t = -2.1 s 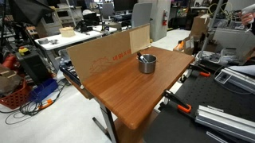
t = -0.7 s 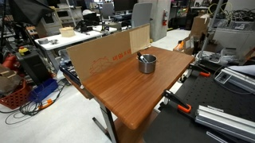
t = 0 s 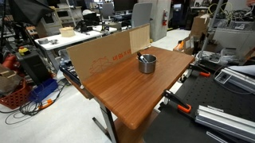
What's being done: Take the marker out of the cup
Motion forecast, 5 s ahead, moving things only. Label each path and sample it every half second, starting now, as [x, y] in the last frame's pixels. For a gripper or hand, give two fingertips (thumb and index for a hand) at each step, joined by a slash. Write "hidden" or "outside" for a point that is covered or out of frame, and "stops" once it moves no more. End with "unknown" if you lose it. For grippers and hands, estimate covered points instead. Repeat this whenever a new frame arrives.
black and white marker: [144, 60] [144, 60] [144, 60] [144, 60] [144, 60] [144, 60] [144, 60] [145, 59] [146, 59] [143, 58] [141, 56]
white VR controller: [253, 3] [243, 4] [237, 8] [230, 15] [227, 20] [225, 22] [224, 23] [224, 23] [225, 20] [229, 14] [232, 6]
operator's hand: [253, 2]/[248, 4] [242, 2]/[237, 5] [234, 8]/[228, 12] [228, 14]/[222, 18] [225, 18]/[219, 19] [223, 20]/[217, 21] [222, 21]/[216, 22] [222, 21]/[216, 22] [224, 18]/[218, 20] [228, 12]/[222, 15] [232, 4]/[225, 7]
gripper: [183, 20]/[178, 21] [175, 27]/[170, 31] [163, 32]/[157, 38] [152, 38]/[145, 44] [150, 45]/[142, 52] [147, 48]/[139, 54] [145, 52]/[138, 58] [142, 55]/[139, 56] [141, 55]/[139, 56] [138, 55]/[136, 56] [136, 49]/[133, 50]

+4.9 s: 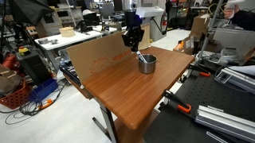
black and white marker: [141, 57] [139, 52] [139, 58] [139, 64] [139, 70] [138, 74] [138, 76] stops
white VR controller: [232, 6] [232, 4] [226, 12] [219, 20] [215, 25] [213, 27] [213, 26] [215, 23] [218, 18] [226, 11] [230, 7]
operator's hand: [231, 5]/[224, 8] [233, 3]/[225, 5] [226, 10]/[219, 13] [219, 18]/[212, 21] [215, 23]/[208, 27] [214, 25]/[207, 30] [214, 25]/[207, 29] [215, 22]/[208, 26] [219, 17]/[211, 22] [225, 10]/[217, 13] [229, 5]/[221, 8]
gripper: [136, 52]/[133, 53] [134, 44]/[131, 45] [134, 48]/[131, 49] [135, 58]/[132, 59] [134, 64]/[131, 65] [132, 67]/[129, 68] [136, 66]/[126, 69] [136, 63]/[123, 68] [134, 61]/[120, 65] [130, 52]/[115, 55] [132, 47]/[117, 50]

